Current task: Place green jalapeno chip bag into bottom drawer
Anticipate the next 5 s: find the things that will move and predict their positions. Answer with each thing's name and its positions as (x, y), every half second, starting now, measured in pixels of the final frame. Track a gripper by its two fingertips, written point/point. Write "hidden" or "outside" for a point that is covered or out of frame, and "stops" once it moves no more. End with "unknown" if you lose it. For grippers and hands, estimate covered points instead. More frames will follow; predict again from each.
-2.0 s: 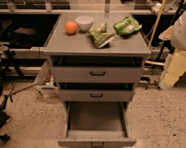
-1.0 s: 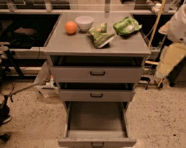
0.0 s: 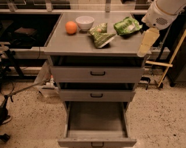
green jalapeno chip bag: (101, 35) (101, 35) (101, 35) (97, 35) (95, 35) (95, 35) (95, 34) (95, 34) (95, 34) (102, 36) (110, 38)
robot gripper: (140, 55)/(142, 20) (128, 50)/(128, 19) (107, 52)/(104, 27) (96, 48)/(97, 23) (94, 47)/(96, 23) (95, 48)/(98, 24) (97, 49)/(101, 25) (96, 48)/(99, 27) (96, 42)/(97, 35) (105, 42)/(105, 35) (114, 42)/(114, 36)

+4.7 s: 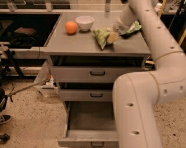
green jalapeno chip bag: (105, 37) (113, 38) (122, 40) (130, 38) (135, 28) (136, 24) (131, 34) (122, 47) (110, 69) (101, 86) (101, 90)
robot gripper: (108, 42)/(108, 36) (117, 42)/(117, 36) (126, 43)/(126, 37) (134, 41)/(134, 35) (139, 34)/(139, 27) (140, 31)/(141, 23) (134, 40)/(136, 33) (126, 53)/(127, 45) (112, 75)/(113, 67) (102, 92)/(104, 85) (101, 97)/(102, 89)

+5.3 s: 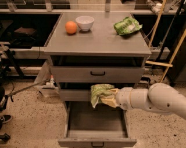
green jalapeno chip bag: (102, 94) (109, 105) (110, 113) (107, 119) (105, 125) (104, 128) (104, 128) (104, 129) (105, 130) stops
robot gripper: (101, 99)/(103, 93) (107, 109)/(109, 104) (108, 116)/(109, 111) (105, 122)/(107, 118) (103, 127)/(104, 124) (102, 130)/(104, 126) (102, 130)/(104, 126) (101, 131)/(104, 126) (99, 134)/(106, 125) (99, 136)/(110, 123) (99, 136)/(114, 119)

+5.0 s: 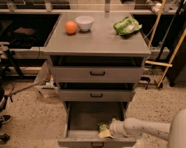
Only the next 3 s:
robot gripper: (99, 136)/(114, 119) (98, 132)/(118, 112) (99, 123)/(125, 102) (96, 111)/(131, 89) (90, 102)/(133, 80) (89, 99)/(134, 76) (91, 92)/(138, 69)

